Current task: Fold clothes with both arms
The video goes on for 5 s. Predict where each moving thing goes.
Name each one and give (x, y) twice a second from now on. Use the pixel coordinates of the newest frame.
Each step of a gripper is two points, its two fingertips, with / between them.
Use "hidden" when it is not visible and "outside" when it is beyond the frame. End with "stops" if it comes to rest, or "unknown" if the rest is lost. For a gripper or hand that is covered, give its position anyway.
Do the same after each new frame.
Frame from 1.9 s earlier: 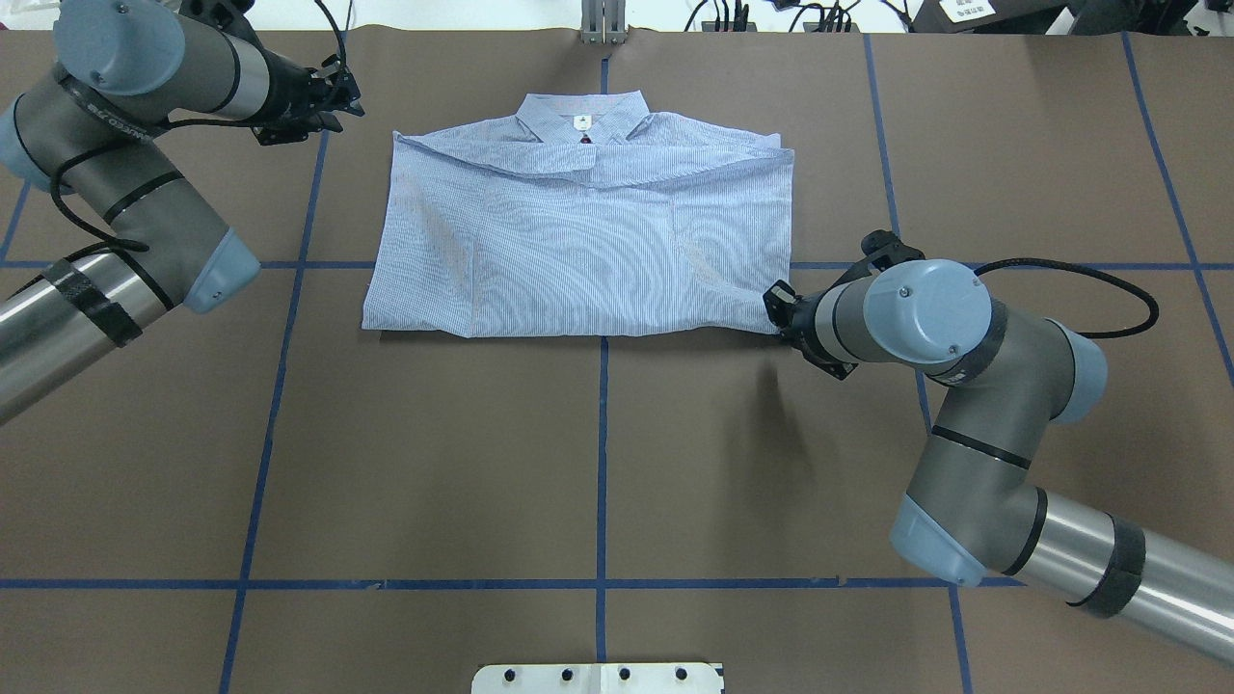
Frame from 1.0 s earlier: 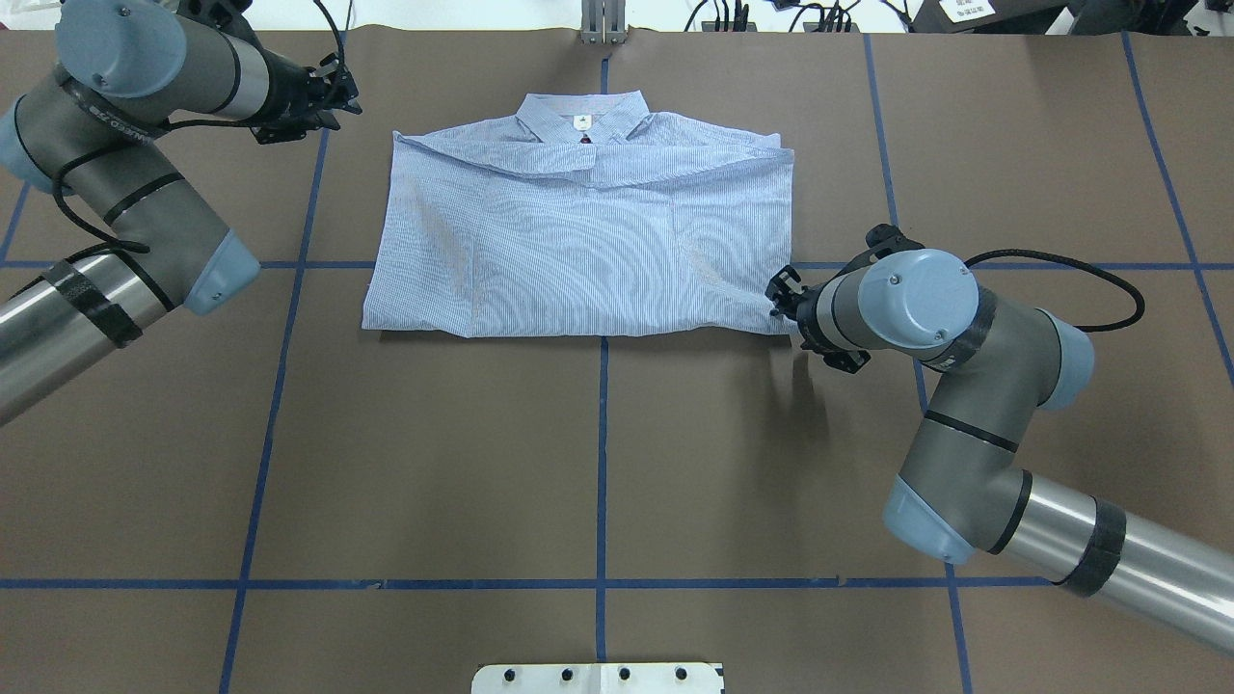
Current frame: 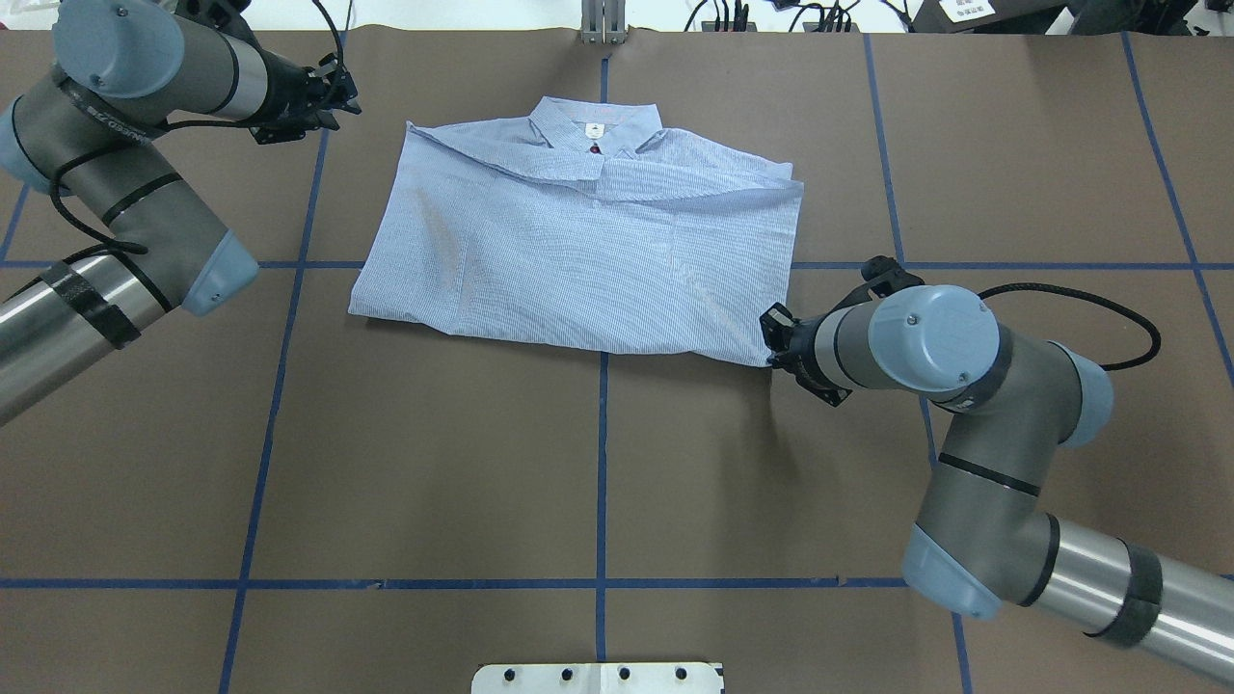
light blue striped shirt: (584, 239) (652, 340) (690, 455) (690, 459) (690, 459) (690, 459) (690, 459) (690, 459) (691, 459) (678, 446) (636, 404)
robot's left gripper: (336, 122)/(357, 107) (360, 122)/(381, 106) (382, 179)/(404, 163) (385, 286)/(412, 266) (406, 379)/(442, 357) (419, 394)/(454, 379) (422, 401)/(457, 388) (421, 398)/(456, 385) (436, 394)/(456, 386) (444, 379)/(446, 379) (448, 229)/(449, 228)
robot's right gripper: (777, 365)/(777, 366) (802, 520)/(803, 521) outside (808, 612)/(862, 664) (779, 372)/(827, 442) (765, 328)/(812, 396) (765, 327)/(812, 395) (759, 324)/(806, 393) (759, 323)/(807, 392) (762, 321)/(809, 390) (765, 315)/(812, 384)

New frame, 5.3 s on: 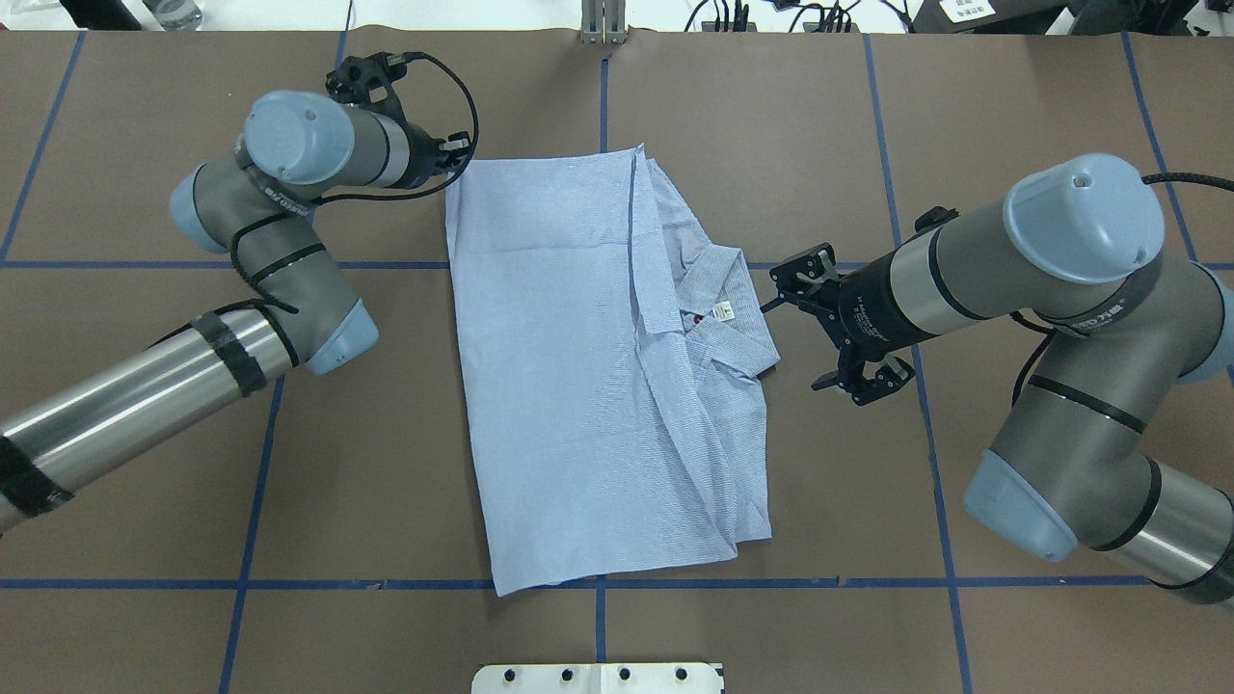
robot's left gripper: (454, 169)/(456, 168) (445, 123)/(469, 114) (367, 155)/(395, 143) (312, 192)/(340, 180) (307, 198)/(335, 187) (309, 197)/(337, 185) (305, 194)/(333, 182) (302, 191)/(330, 179) stops
robot's right gripper: (767, 310)/(814, 380) (745, 291)/(789, 360) (662, 363)/(724, 413) (657, 449)/(732, 453) (684, 485)/(756, 468) (727, 470)/(796, 446) (777, 462)/(847, 436) (752, 438)/(824, 413) (694, 411)/(764, 387) (713, 394)/(781, 370) (755, 379)/(823, 352)

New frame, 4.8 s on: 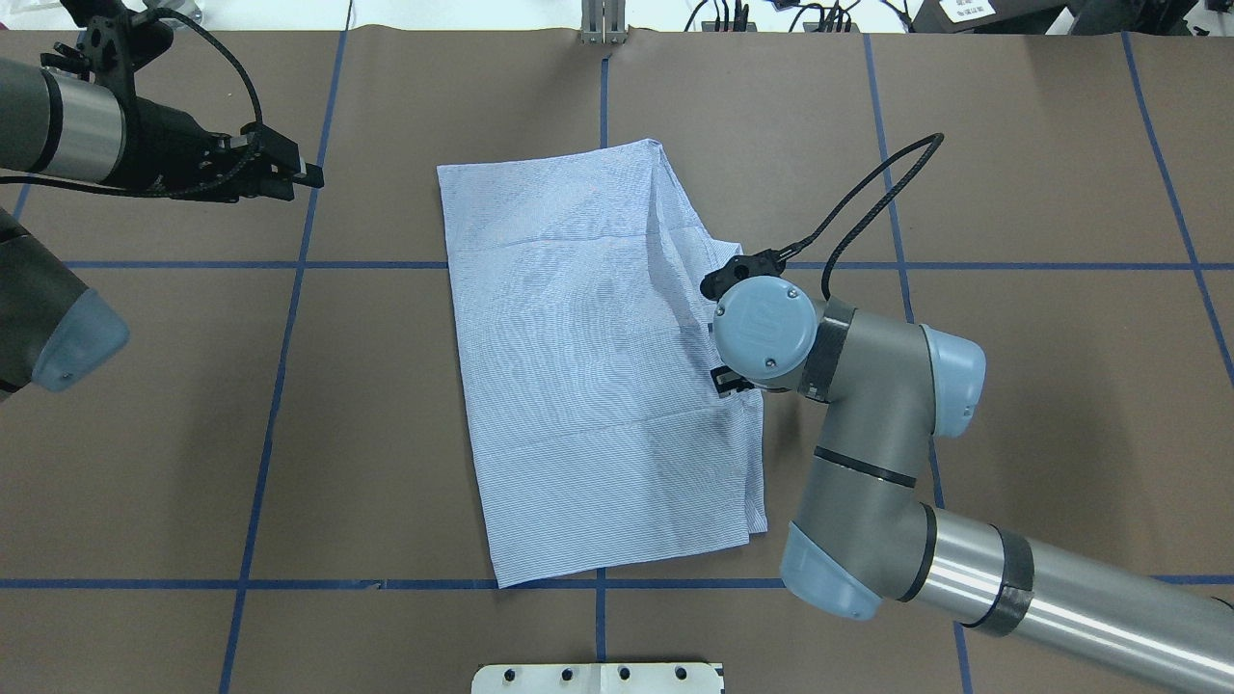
robot's left gripper: (294, 191)/(322, 179) (292, 189)/(321, 177) (292, 189)/(320, 177) (292, 189)/(319, 177) (284, 181)/(311, 169) (273, 173)/(300, 160) stops
robot's right gripper: (747, 382)/(814, 356) (737, 368)/(807, 342) (681, 342)/(749, 320) (706, 303)/(772, 283) (744, 288)/(812, 268) (708, 339)/(785, 345) (705, 397)/(766, 444) (723, 443)/(769, 506) (735, 477)/(779, 540) (725, 492)/(767, 555) (727, 499)/(765, 553)

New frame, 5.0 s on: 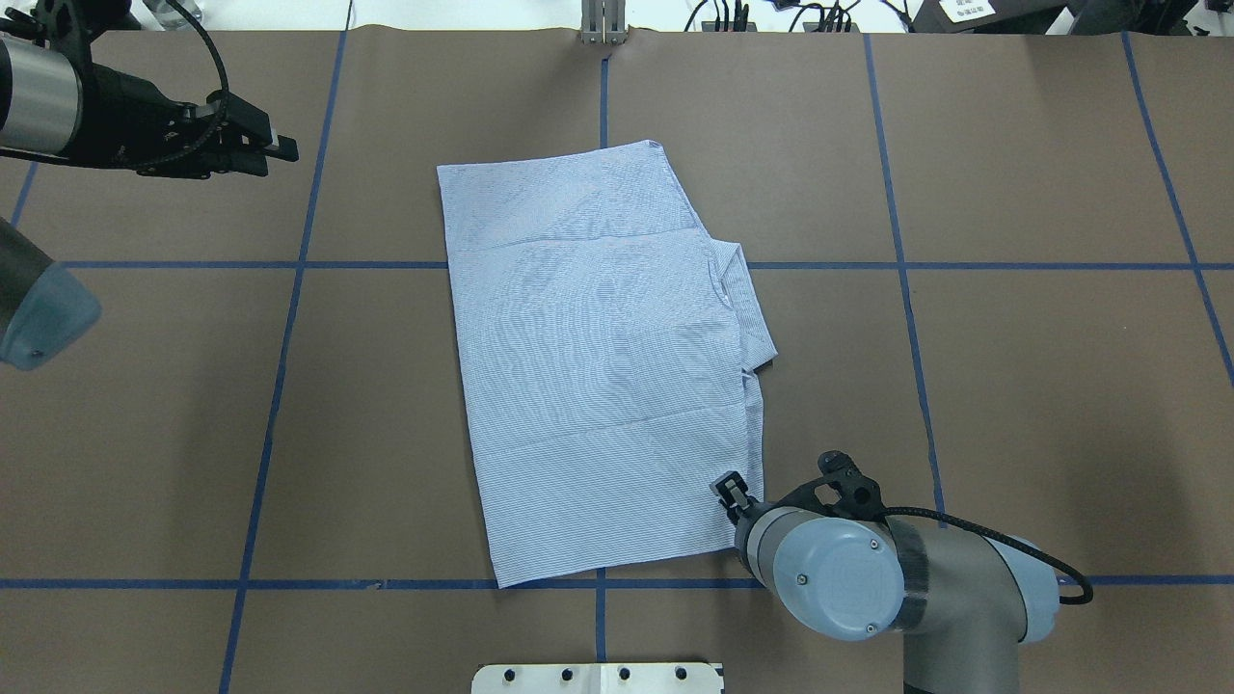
light blue striped shirt: (602, 364) (602, 364) (602, 364) (606, 378) (611, 390) (611, 391) (611, 391) (611, 391) (611, 391) (611, 391) (611, 368)
robot's left gripper: (268, 167)/(296, 153) (267, 166)/(296, 151) (261, 169)/(289, 155) (276, 240)/(303, 218) (404, 410)/(429, 383) (448, 546)/(472, 520) (462, 585)/(486, 559) (473, 602)/(496, 578) (474, 607)/(494, 586) (478, 602)/(489, 591) (497, 593)/(498, 593)
robot's right gripper: (727, 499)/(765, 553) (737, 514)/(751, 534) (740, 523)/(741, 524) (732, 544)/(733, 545) (732, 567)/(733, 568) (730, 568)/(731, 570) (728, 569)/(729, 570) (728, 569)/(728, 570) (727, 569)/(728, 570) (725, 568)/(726, 570) (726, 556)/(727, 558)

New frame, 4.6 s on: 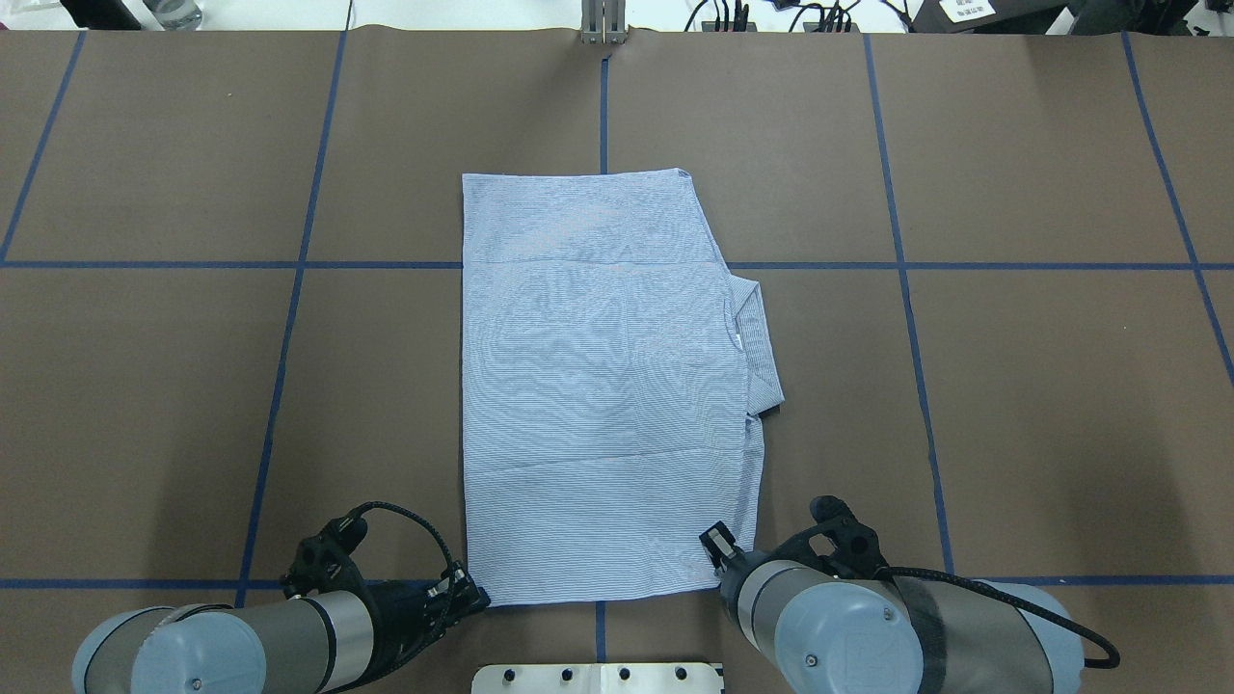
light blue striped shirt: (611, 391) (611, 365) (610, 338) (609, 311) (606, 290) (600, 269) (595, 250) (590, 237) stops
robot's left gripper: (481, 600)/(488, 593) (499, 592)/(499, 591) (488, 489)/(489, 488) (490, 320)/(491, 320) (485, 235)/(485, 235) (479, 179)/(480, 179) (488, 164)/(488, 163) (466, 149)/(468, 148) (428, 148)/(471, 109) (399, 144)/(451, 107) (268, 127)/(331, 122)
robot's right gripper: (725, 568)/(726, 569) (727, 553)/(728, 554) (732, 461)/(733, 462) (728, 328)/(729, 329) (700, 237)/(700, 239) (684, 180)/(685, 181) (682, 179)/(683, 180) (686, 171)/(688, 172) (673, 107)/(709, 143) (701, 104)/(756, 144) (858, 130)/(925, 154)

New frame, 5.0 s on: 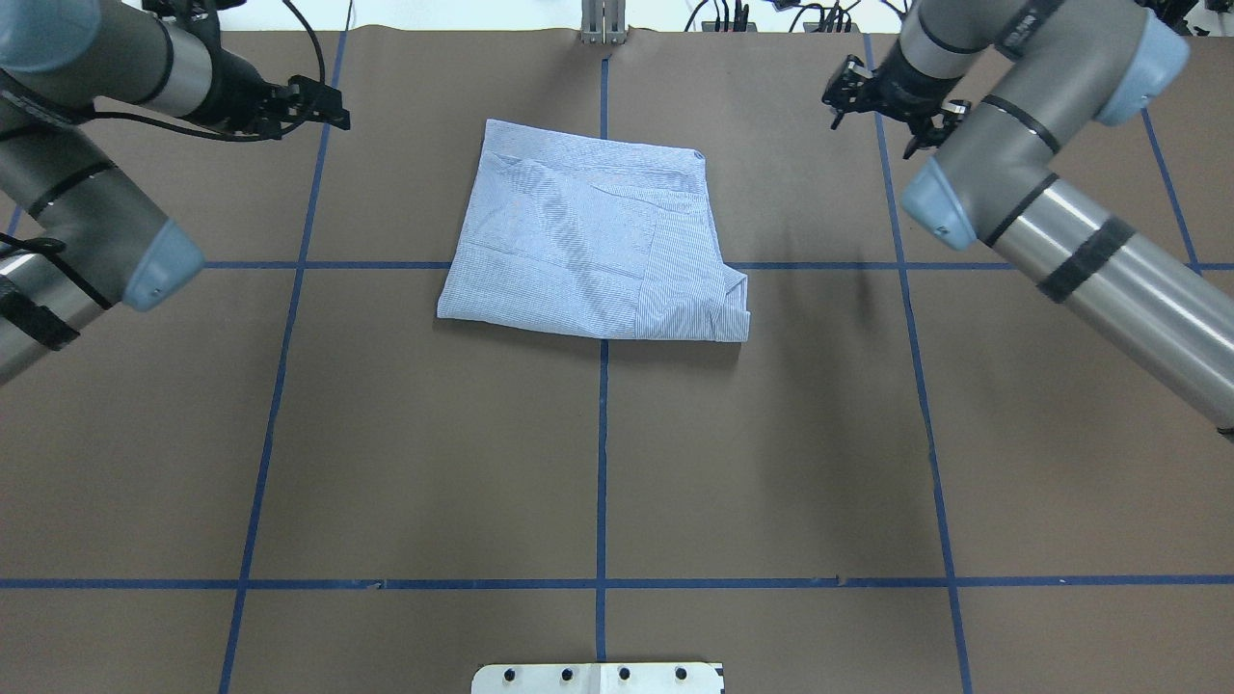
robot's left gripper: (275, 129)/(339, 123) (92, 98)/(160, 121) outside outside outside outside stops
robot's right gripper: (849, 128)/(915, 153) (1042, 169)/(1120, 171) (1224, 198)/outside outside outside outside outside outside outside outside outside

